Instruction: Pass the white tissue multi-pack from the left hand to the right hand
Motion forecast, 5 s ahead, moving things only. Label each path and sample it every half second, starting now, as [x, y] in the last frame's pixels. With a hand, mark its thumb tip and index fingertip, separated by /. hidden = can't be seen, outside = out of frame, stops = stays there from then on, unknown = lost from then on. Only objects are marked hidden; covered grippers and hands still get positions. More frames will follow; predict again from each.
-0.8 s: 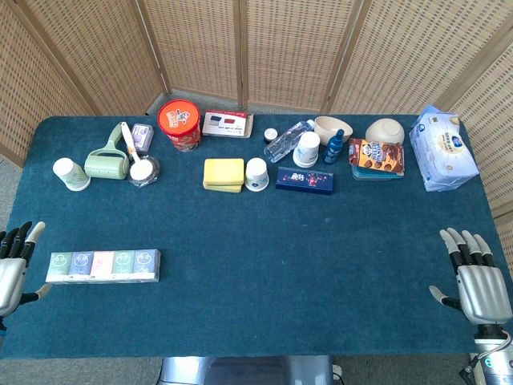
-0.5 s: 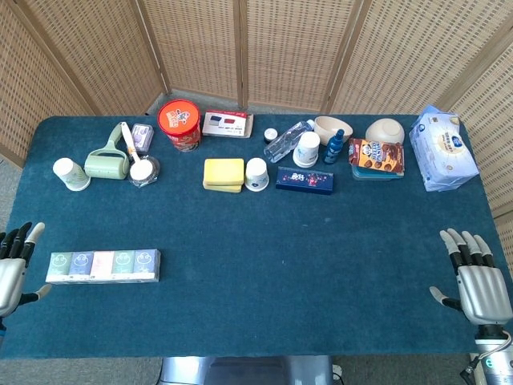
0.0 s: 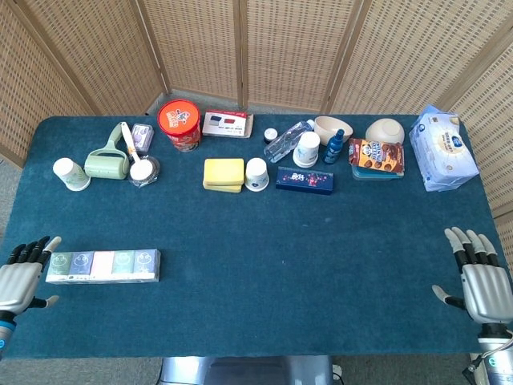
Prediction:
white pastel tissue multi-pack: [103, 266] [103, 266] [109, 264] [121, 259] [163, 248] [230, 242] [282, 246] [313, 245] [316, 244] stops
left robot hand: [58, 298]/[60, 237] [63, 292]/[67, 235] [72, 288]/[76, 243] [86, 280]/[92, 245] [125, 261]/[138, 226] [189, 248]/[206, 213] [239, 249]/[255, 214] [269, 248]/[284, 213] [273, 249]/[288, 213] [277, 251]/[292, 215] [277, 252]/[293, 215]
right robot hand: [434, 286]/[446, 229] [434, 286]/[447, 229] [433, 286]/[446, 229] [431, 287]/[443, 230] [422, 288]/[432, 232] [402, 283]/[407, 226] [382, 281]/[384, 223] [368, 289]/[366, 228] [358, 285]/[355, 225] [348, 277]/[345, 218] [342, 272]/[341, 228]

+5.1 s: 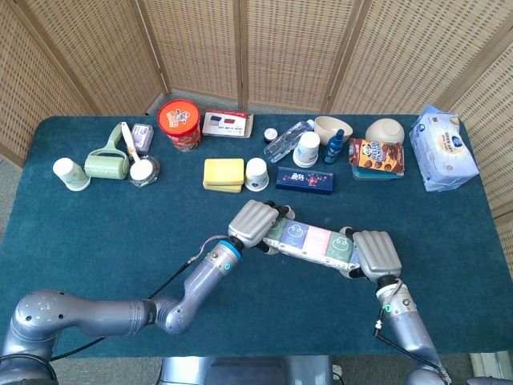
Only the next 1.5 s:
left robot hand: [277, 252]/[293, 215] [273, 256]/[300, 203] [198, 243]/[219, 186] [105, 243]/[114, 181]
right robot hand: [341, 271]/[341, 231] [345, 270]/[345, 229] [349, 273]/[349, 232] [351, 275]/[352, 234]

